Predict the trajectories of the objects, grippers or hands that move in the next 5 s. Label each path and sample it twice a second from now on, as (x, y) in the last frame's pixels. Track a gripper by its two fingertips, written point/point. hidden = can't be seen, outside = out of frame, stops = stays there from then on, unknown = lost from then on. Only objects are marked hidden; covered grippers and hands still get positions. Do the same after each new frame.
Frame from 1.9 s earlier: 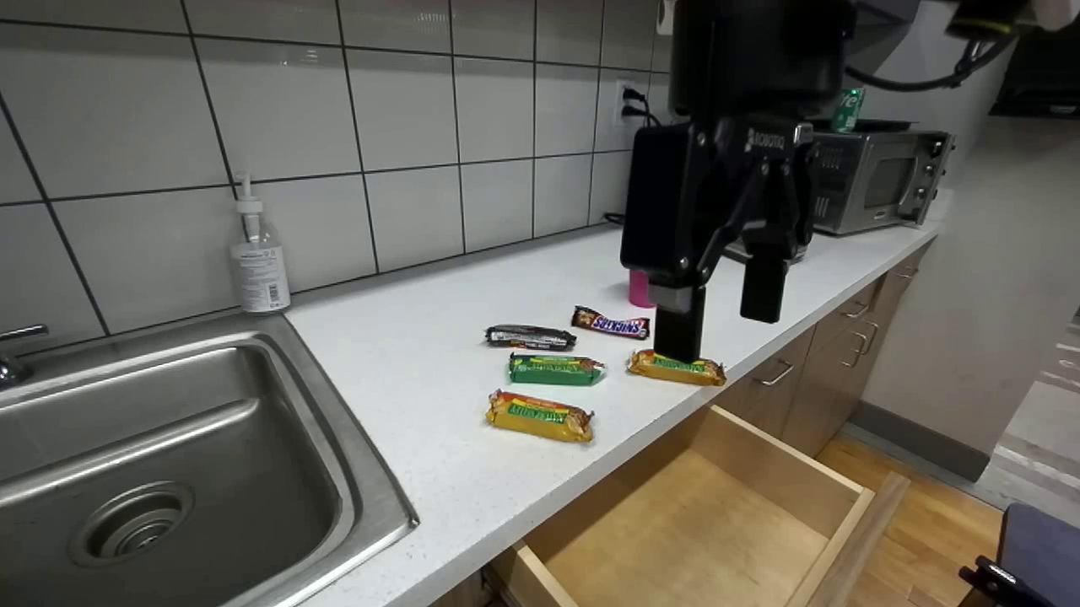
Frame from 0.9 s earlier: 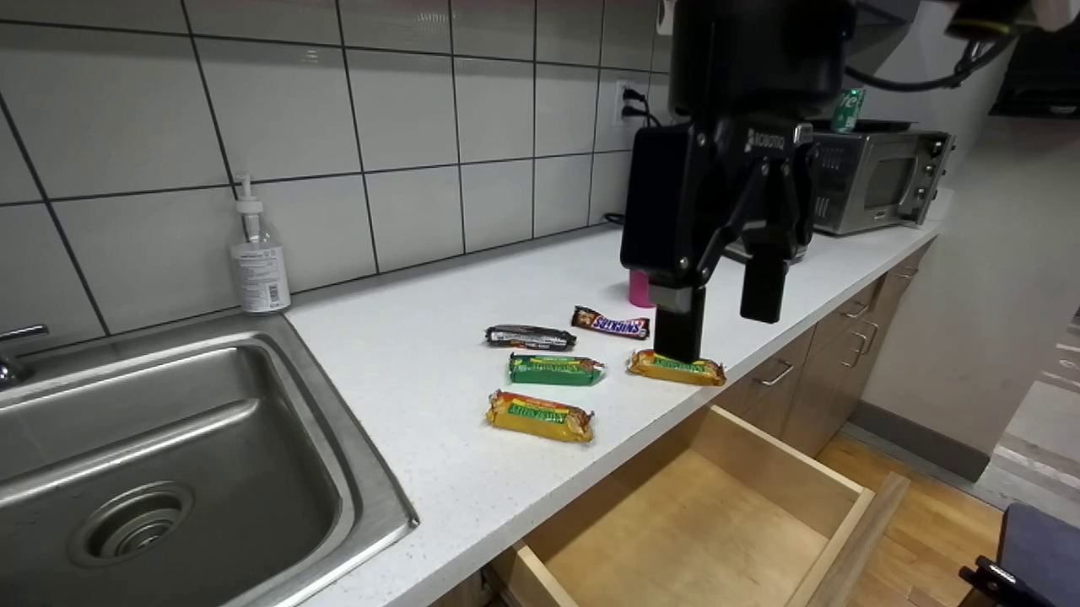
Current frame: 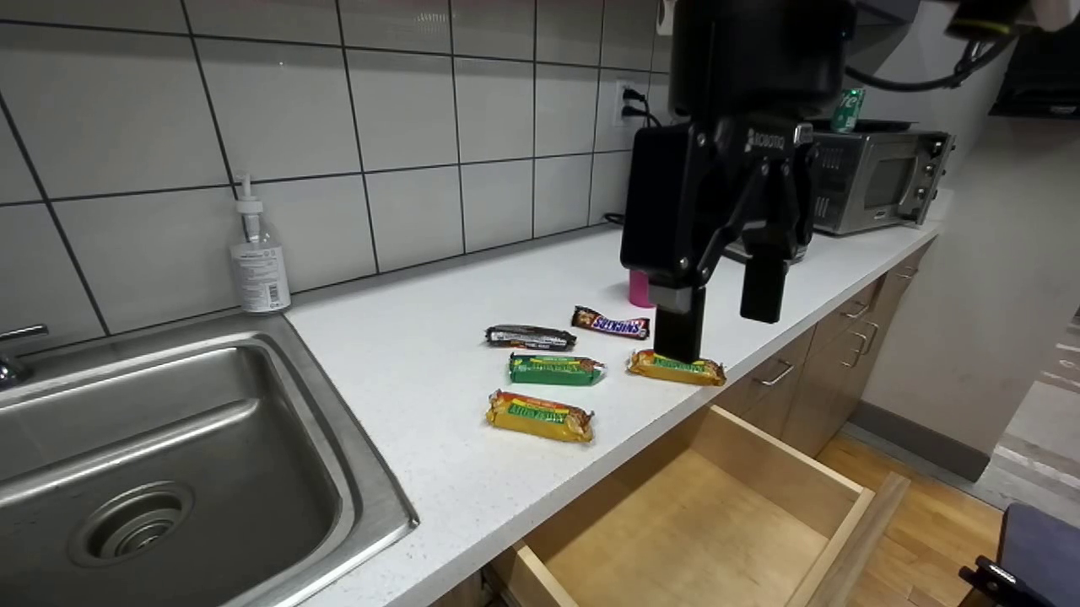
gripper: (749, 317)/(680, 354) (749, 318)/(680, 354) (735, 316)/(665, 352) (708, 313)/(635, 345) (691, 309)/(619, 342) (671, 310)/(601, 345) (640, 306)/(573, 337) (590, 302)/(528, 332) (555, 303)/(508, 335) (534, 316)/(497, 351) (525, 331)/(492, 369)

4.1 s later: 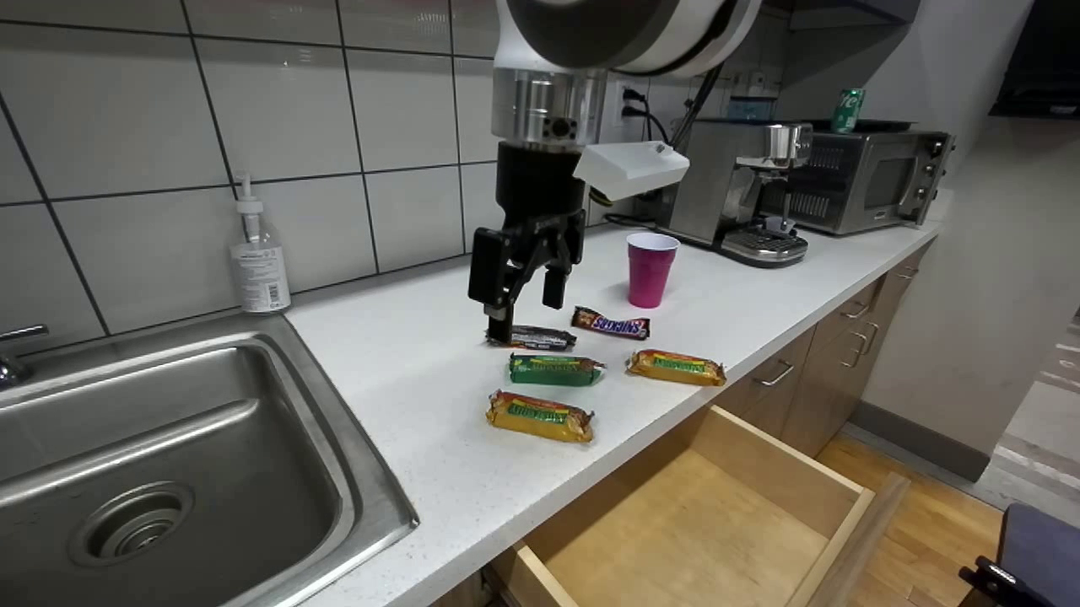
gripper: (548, 306)/(504, 339) (531, 320)/(495, 356) (523, 335)/(489, 373) (511, 345)/(476, 384) (503, 354)/(468, 393) (501, 361)/(467, 401) (503, 371)/(469, 411) (508, 380)/(476, 422) (512, 383)/(482, 427) (516, 390)/(487, 434) (517, 396)/(490, 437)

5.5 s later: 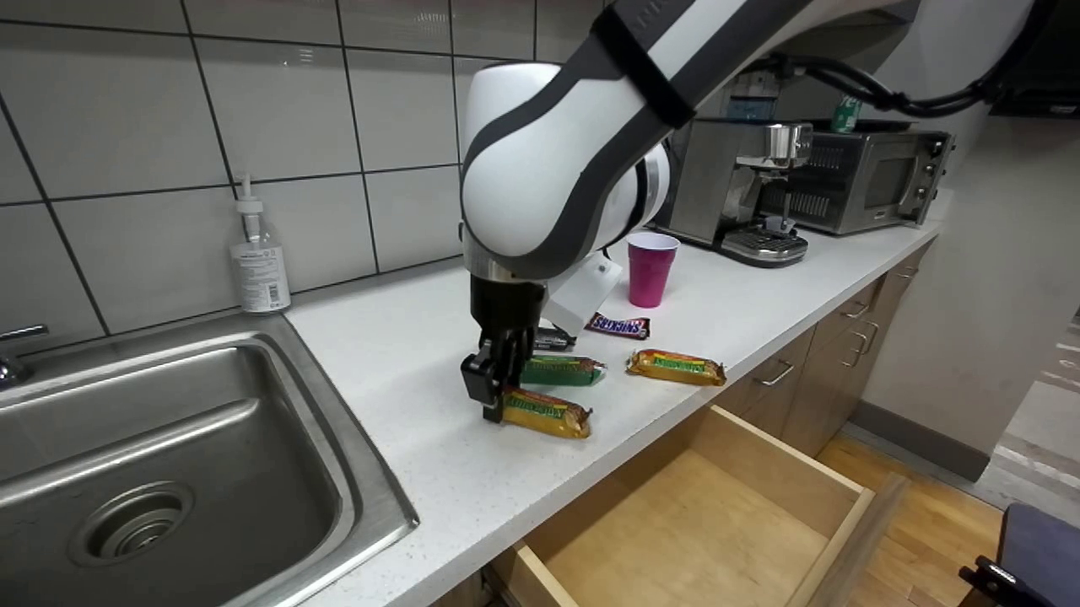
yellow granola bar: (538, 411) (537, 376) (570, 377) (631, 412) (682, 449) (723, 467) (749, 473) (775, 477) (755, 487) (732, 498) (709, 509)
gripper: (508, 397)/(494, 418) (505, 360)/(490, 379) (532, 359)/(516, 378) (590, 394)/(576, 417) (635, 425)/(623, 452) (665, 443)/(655, 474) (688, 449)/(687, 483) (712, 464)/(719, 498) (705, 491)/(715, 526) (676, 504)/(686, 537) (658, 503)/(668, 537)

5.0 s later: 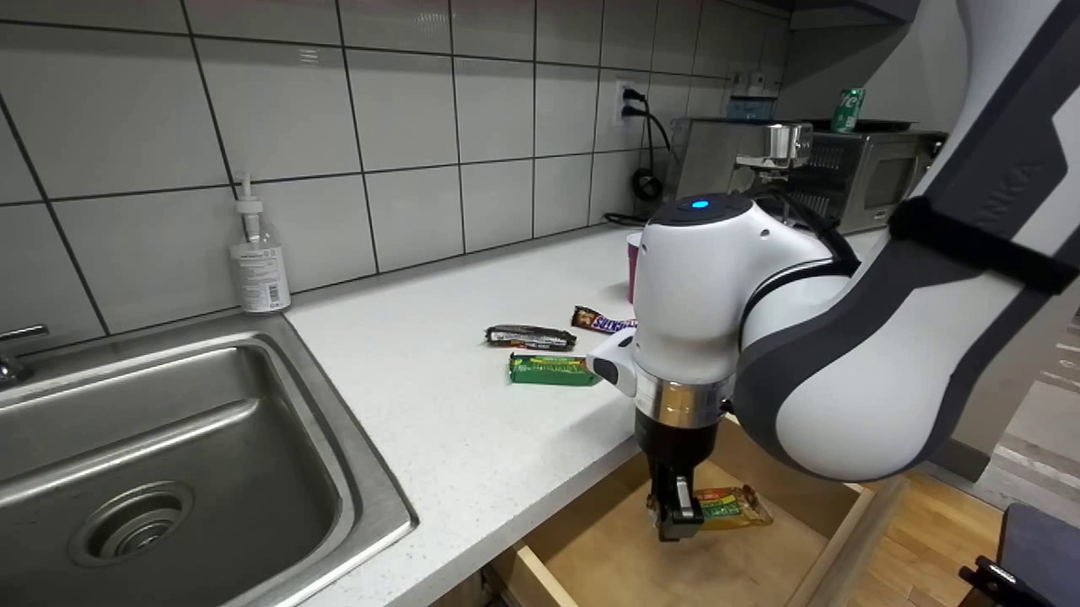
yellow granola bar: (709, 509) (683, 546) stops
gripper: (658, 503)/(668, 537) (657, 485)/(677, 555) (657, 435)/(667, 500) (671, 374)/(674, 429) (682, 341)/(675, 388) (690, 336)/(676, 377) (693, 343)/(676, 379) (684, 343)/(665, 377) stops

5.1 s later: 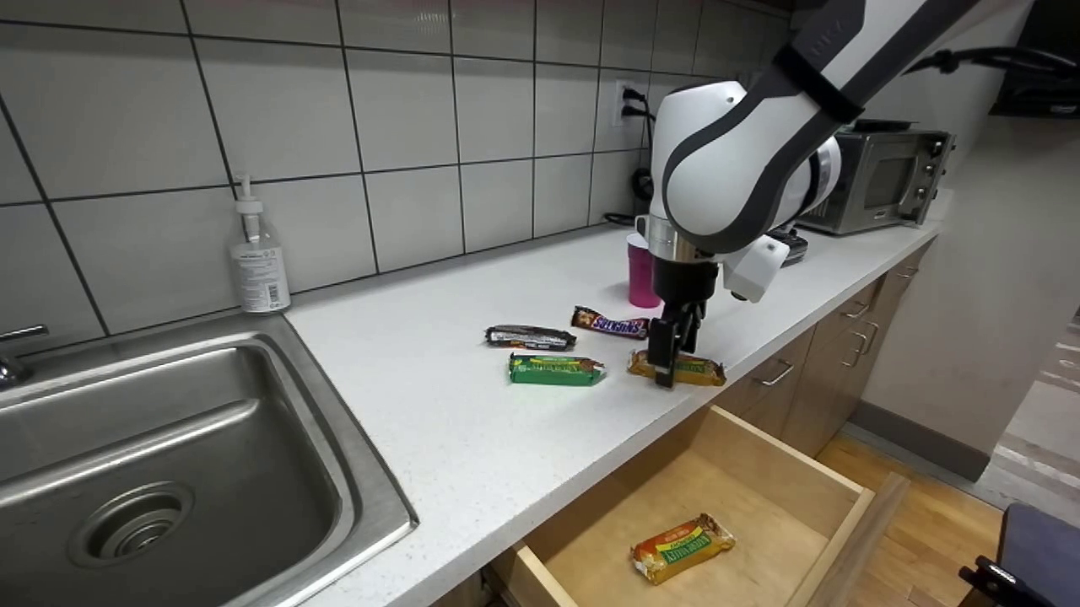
yellow granola bar: (677, 368) (673, 369) (676, 363) (683, 355) (698, 369) (720, 403) (742, 437) (755, 479) (762, 527) (768, 575) (769, 585)
gripper: (685, 352)/(667, 385) (677, 367)/(668, 383) (672, 358)/(665, 374) (678, 347)/(674, 363) (690, 355)/(697, 373) (710, 386)/(728, 406) (729, 429)/(756, 449) (743, 464)/(774, 485) (738, 480)/(768, 503) (720, 472)/(772, 512) (702, 446)/(764, 498)

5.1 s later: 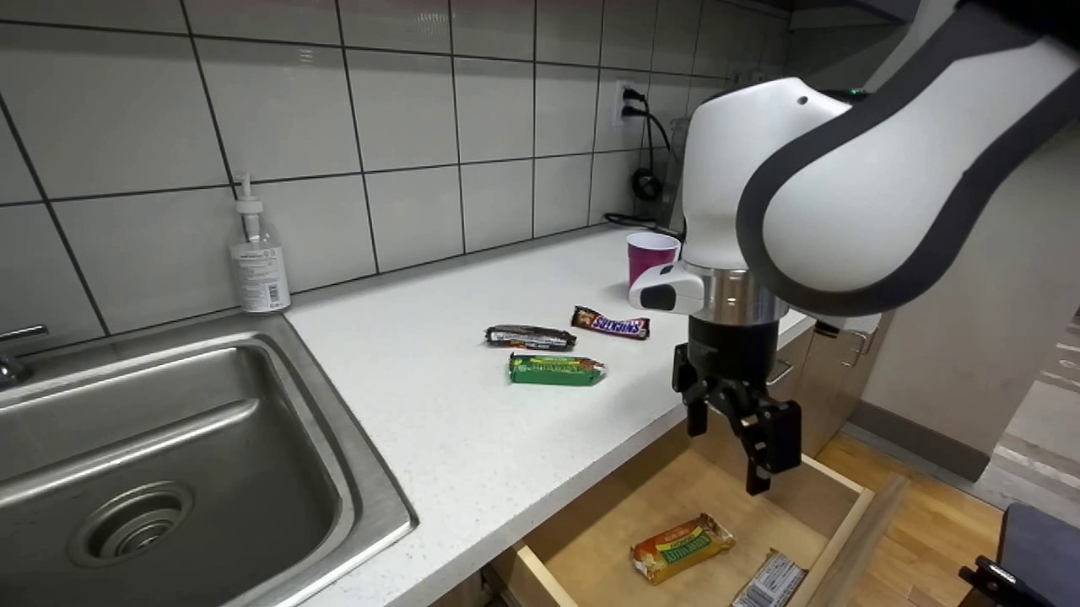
green granola bar: (555, 369) (555, 369) (555, 369) (555, 369) (555, 369) (555, 369) (555, 369) (555, 369) (556, 369) (579, 366) (609, 363)
gripper: (696, 435)/(756, 487) (663, 387)/(710, 435) (631, 352)/(666, 396) (591, 337)/(612, 376) (555, 342)/(566, 379) (540, 352)/(545, 387) (533, 352)/(535, 387) (535, 359)/(535, 387) (538, 366)/(538, 381) (541, 357)/(540, 372) (570, 355)/(573, 369)

